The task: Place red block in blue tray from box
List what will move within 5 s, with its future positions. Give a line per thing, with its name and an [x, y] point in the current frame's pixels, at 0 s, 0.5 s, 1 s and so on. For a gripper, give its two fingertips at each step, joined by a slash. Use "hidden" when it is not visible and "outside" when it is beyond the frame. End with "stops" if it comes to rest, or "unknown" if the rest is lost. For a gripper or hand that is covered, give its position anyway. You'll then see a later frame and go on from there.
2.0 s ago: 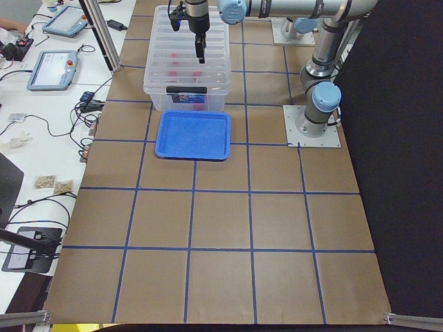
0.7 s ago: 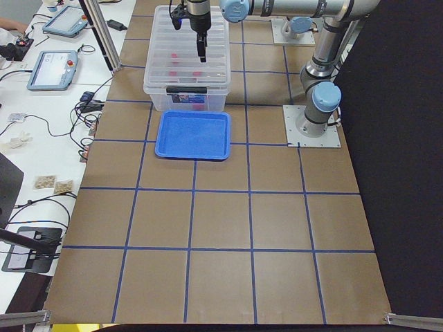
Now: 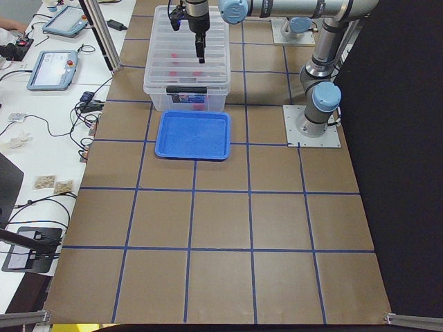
clear ribbed plastic lid: [188, 46] [189, 37] [190, 28] [191, 22] [191, 16] stops
robot's left gripper: [203, 64]/[204, 50] [201, 64]/[202, 50] [198, 68]/[200, 54] [196, 78]/[199, 64] [196, 80]/[200, 67] [196, 85]/[201, 73] [198, 91]/[204, 78] [203, 97]/[209, 85] [206, 100]/[210, 88] [207, 97]/[209, 93] [200, 90]/[202, 86]
robot's right gripper: [194, 11]/[194, 2] [194, 8]/outside outside outside outside outside outside outside outside stops

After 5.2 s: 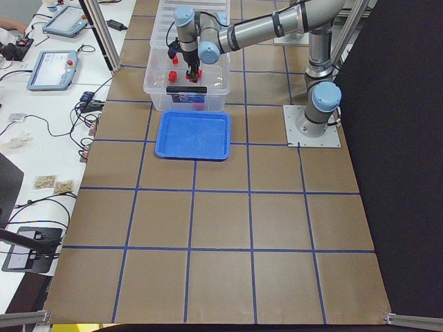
red block: [191, 77] [190, 90] [189, 104] [188, 117] [192, 128] [195, 135] [195, 137] stops
clear ribbed plastic lid: [192, 13] [192, 13] [192, 13] [192, 13] [192, 13] [192, 13] [191, 18] [190, 25] [189, 33] [188, 44] [188, 46]
robot's left gripper: [196, 83]/[197, 79] [189, 75]/[189, 71] [189, 101]/[189, 96] [195, 122]/[195, 117] [198, 133]/[198, 128] [198, 139]/[199, 134] [198, 142]/[199, 133] [192, 138]/[194, 121] [188, 115]/[192, 98] [199, 87]/[202, 71] [204, 67]/[207, 53]
robot's right gripper: outside outside outside outside outside outside outside outside outside [189, 6]/outside [187, 5]/outside

